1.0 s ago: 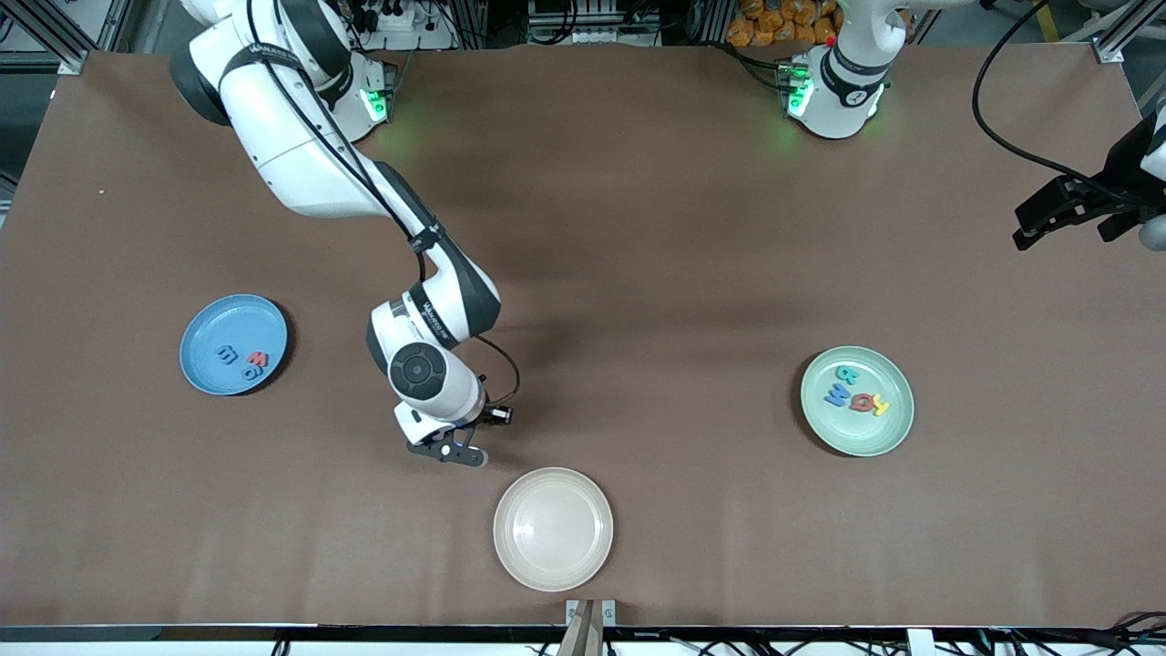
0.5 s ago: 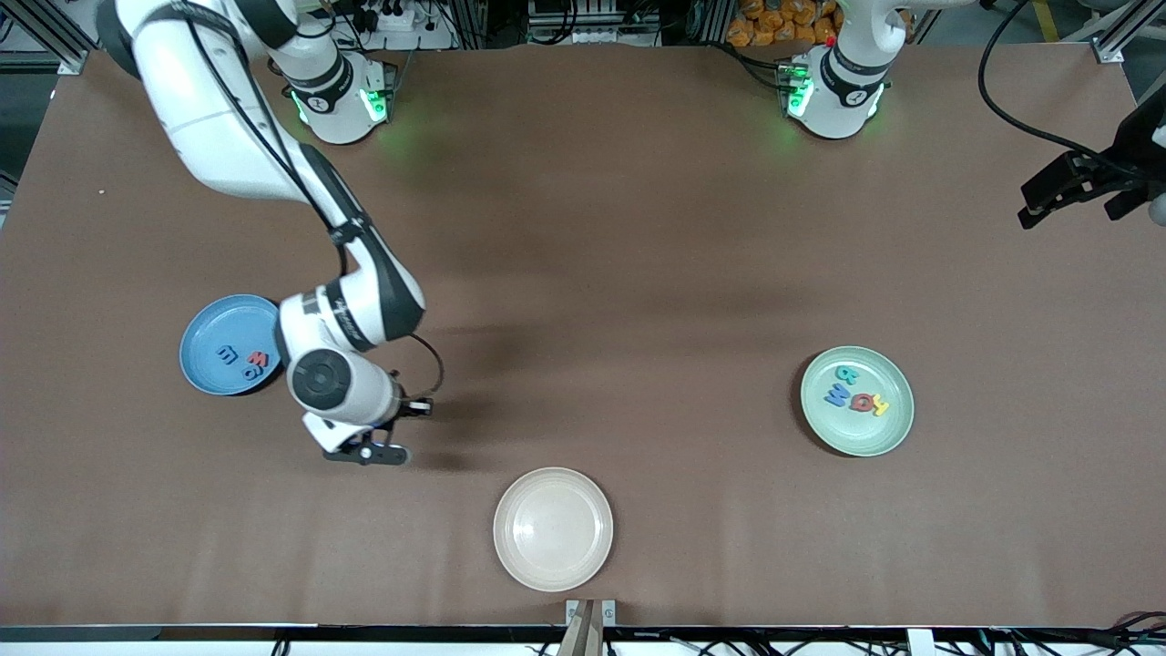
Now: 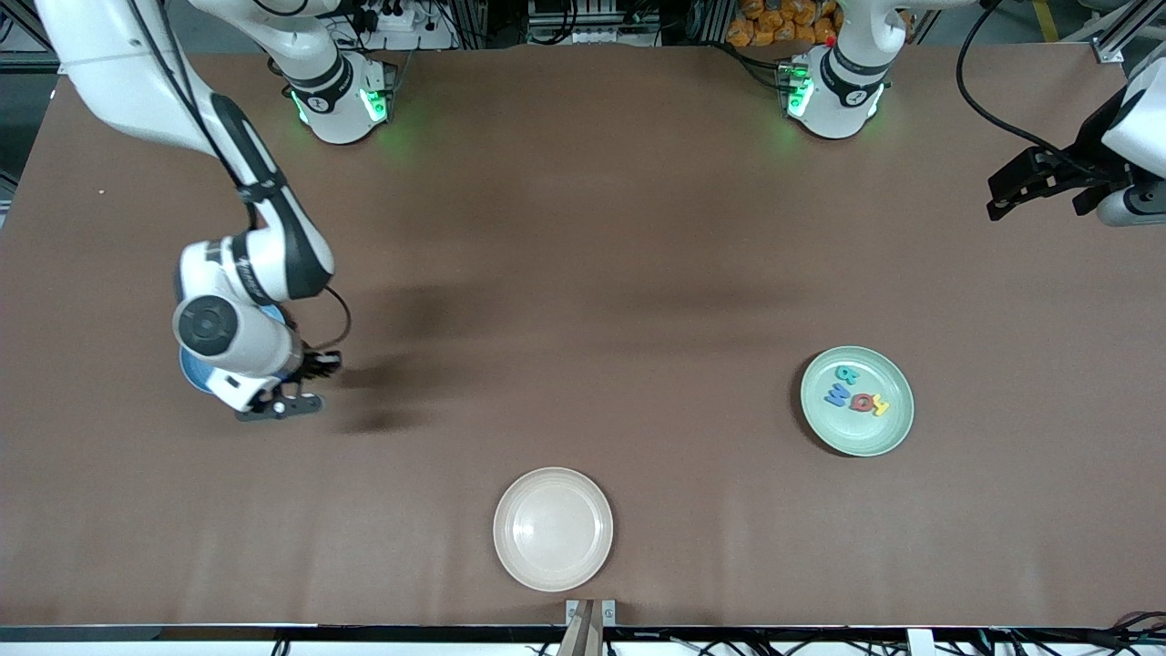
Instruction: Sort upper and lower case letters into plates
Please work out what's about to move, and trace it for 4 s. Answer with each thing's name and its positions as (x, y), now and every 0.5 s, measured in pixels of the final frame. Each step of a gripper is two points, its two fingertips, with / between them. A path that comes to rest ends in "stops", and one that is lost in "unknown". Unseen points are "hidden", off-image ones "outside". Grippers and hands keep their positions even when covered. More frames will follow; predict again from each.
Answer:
robot's right gripper: (307, 374)/(322, 372) (223, 358)/(238, 353) (200, 361)/(250, 347) (195, 342)/(249, 329) (195, 321)/(253, 309) (130, 304)/(200, 292) (71, 258)/(148, 247) (43, 235)/(124, 226) (47, 230)/(127, 221)

